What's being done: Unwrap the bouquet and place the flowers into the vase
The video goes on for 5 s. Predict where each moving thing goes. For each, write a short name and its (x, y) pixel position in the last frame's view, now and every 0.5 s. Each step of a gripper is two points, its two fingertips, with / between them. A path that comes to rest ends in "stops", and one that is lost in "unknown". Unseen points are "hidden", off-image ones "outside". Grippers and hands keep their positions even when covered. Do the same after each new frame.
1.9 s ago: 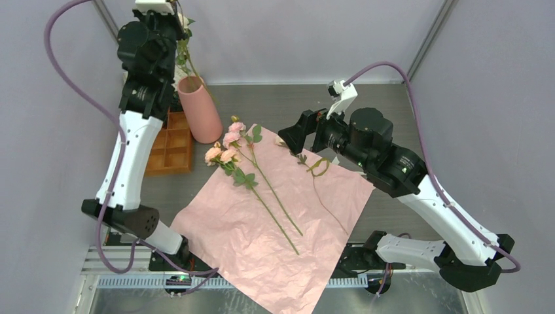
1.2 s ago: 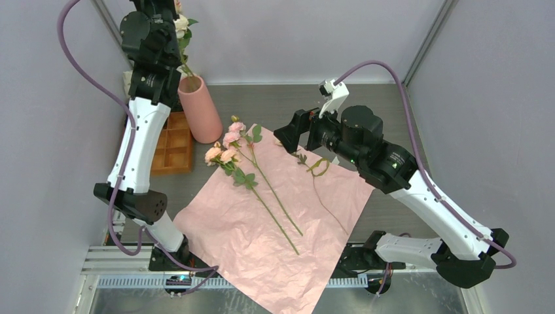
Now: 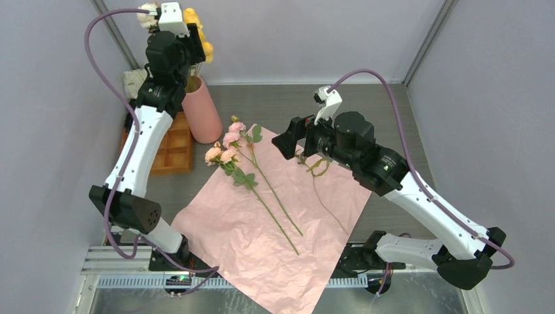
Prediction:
yellow rose stem: (196, 50) (188, 68) (192, 65) (208, 60) stops
pink rose stem: (256, 165) (256, 165) (256, 165) (256, 165) (262, 156) (282, 114) (272, 99) (254, 103) (210, 84) (150, 56) (122, 34)
robot's left gripper: (181, 41)/(199, 39) (171, 64)/(187, 61) (165, 106)/(179, 106) (168, 115)/(181, 114) (171, 116)/(185, 115) (222, 114)/(231, 113) (272, 112)/(273, 119) (273, 99)/(275, 106) (266, 105)/(266, 107) (202, 48)/(205, 50) (137, 7)/(141, 7)
robot's right gripper: (273, 139)/(297, 130) (269, 148)/(293, 142) (264, 173)/(272, 171) (257, 176)/(264, 175) (265, 173)/(265, 173) (282, 130)/(282, 130) (273, 132)/(274, 132) (258, 147)/(258, 146) (267, 148)/(268, 147) (280, 146)/(300, 137) (279, 144)/(301, 136)

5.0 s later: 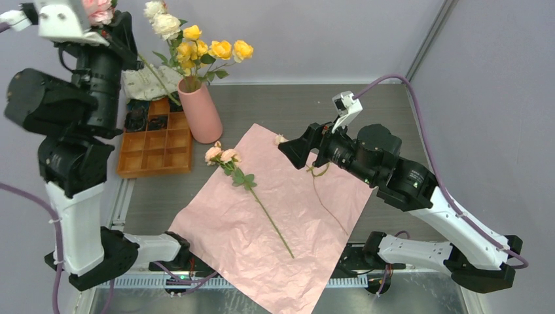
pink rose stem: (120, 35) (151, 22) (147, 17) (152, 26) (169, 43) (174, 49) stops
peach rose stem: (244, 187) (244, 187) (244, 187) (244, 187) (244, 187) (244, 187) (244, 187) (244, 184) (250, 165) (259, 137) (257, 126)
robot's left gripper: (130, 11)/(134, 11) (166, 6)/(170, 7) outside (138, 2)/(141, 1) (158, 34)/(174, 30) (170, 72)/(186, 68) (142, 108)/(157, 105) (158, 130)/(173, 127) (175, 130)/(188, 128) (213, 123)/(220, 121) (236, 108)/(239, 112)
robot's right gripper: (280, 144)/(302, 136) (280, 144)/(303, 136) (280, 145)/(304, 136) (280, 146)/(304, 137) (278, 151)/(302, 141) (265, 162)/(288, 153) (257, 184)/(267, 181) (249, 196)/(258, 192) (256, 192)/(257, 191) (280, 148)/(282, 147) (259, 154)/(260, 153)

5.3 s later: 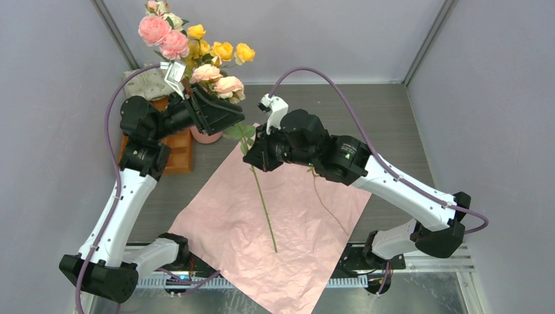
peach rose stem: (239, 139) (243, 120) (241, 129) (236, 133) (188, 105) (144, 59) (156, 21) (162, 11) (167, 28) (173, 51) (179, 75)
robot's left gripper: (241, 108)/(244, 114) (229, 119)/(234, 126) (239, 114)/(245, 115) (239, 105)/(242, 105) (197, 81)/(201, 82) (144, 28)/(150, 29) outside outside (175, 28)/(183, 28) (162, 63)/(183, 60) (174, 96)/(193, 92)
robot's right gripper: (245, 158)/(246, 158) (251, 146)/(253, 145) (248, 150)/(249, 150) (242, 156)/(243, 156) (245, 156)/(268, 143) (265, 149)/(290, 138) (262, 151)/(287, 139) (258, 153)/(283, 140) (257, 154)/(282, 140) (258, 159)/(283, 147) (276, 153)/(303, 147)

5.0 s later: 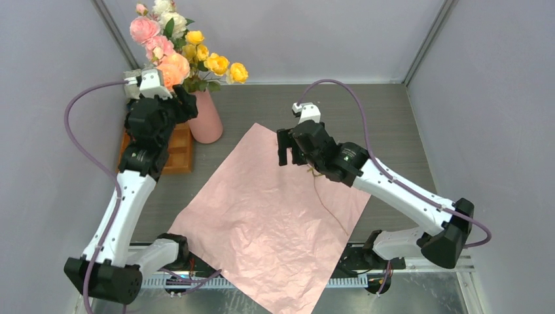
small cream rose with thin stem: (313, 176) (313, 176) (313, 176) (307, 176) (293, 165) (281, 159) (265, 173) (264, 173) (264, 175) (261, 177) (257, 173)
robot's left gripper: (174, 99)/(193, 95) (164, 121)/(182, 120) (182, 130)/(195, 132) (183, 131)/(196, 134) (198, 131)/(210, 131) (240, 130)/(244, 129) (259, 128)/(261, 131) (246, 131)/(252, 135) (250, 138)/(257, 138) (251, 132)/(257, 132) (251, 134)/(253, 134)
robot's right gripper: (280, 152)/(306, 147) (288, 161)/(304, 159) (299, 162)/(311, 161) (302, 164)/(306, 164) (302, 158)/(302, 158) (280, 132)/(280, 132) (254, 156)/(255, 156) (260, 151)/(260, 151) (258, 150)/(259, 150) (253, 153)/(253, 153) (252, 153)/(252, 153)

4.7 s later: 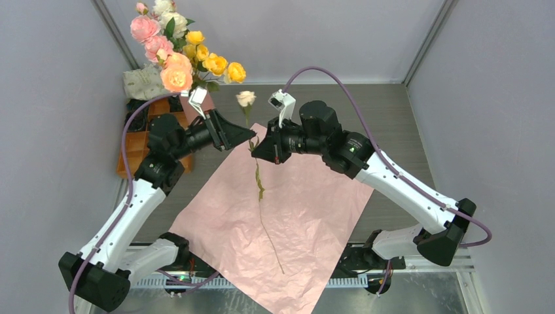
small cream rose with thin stem: (258, 173) (254, 170) (237, 146) (153, 74) (169, 73) (127, 63) (138, 57) (140, 52) (137, 47) (134, 43) (132, 42)
robot's left gripper: (249, 131)/(254, 131) (251, 134)/(252, 134) (233, 118)/(234, 118) (144, 45)/(146, 45) (165, 26)/(167, 26) (128, 27)/(131, 27) (116, 24)/(119, 24) (168, 13)/(169, 14) outside outside (74, 1)/(77, 1)
robot's right gripper: (253, 153)/(253, 153) (251, 154)/(251, 153) (250, 150)/(269, 140) (265, 144)/(288, 134) (265, 147)/(287, 137) (262, 150)/(284, 139) (259, 151)/(281, 141) (265, 147)/(287, 137) (260, 151)/(281, 141) (253, 148)/(275, 139) (253, 149)/(273, 140)

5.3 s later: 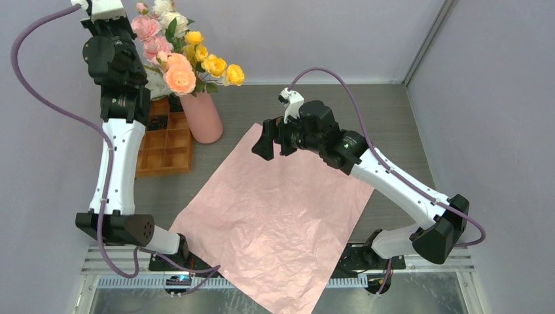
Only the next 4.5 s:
pink rose stem: (162, 50) (162, 50) (162, 50) (163, 50) (165, 49) (167, 48) stops
small cream rose with thin stem: (130, 42) (129, 42) (129, 43) (135, 46) (143, 49) (156, 66) (169, 82) (175, 87) (176, 88) (169, 88)
robot's left gripper: (98, 2)/(100, 1) outside (94, 4)/(96, 3) (117, 31)/(118, 31) (137, 26)/(138, 25) (164, 49)/(165, 49) (174, 67)/(175, 66) (178, 76)/(180, 75) (170, 89)/(179, 85) (153, 97)/(169, 91)

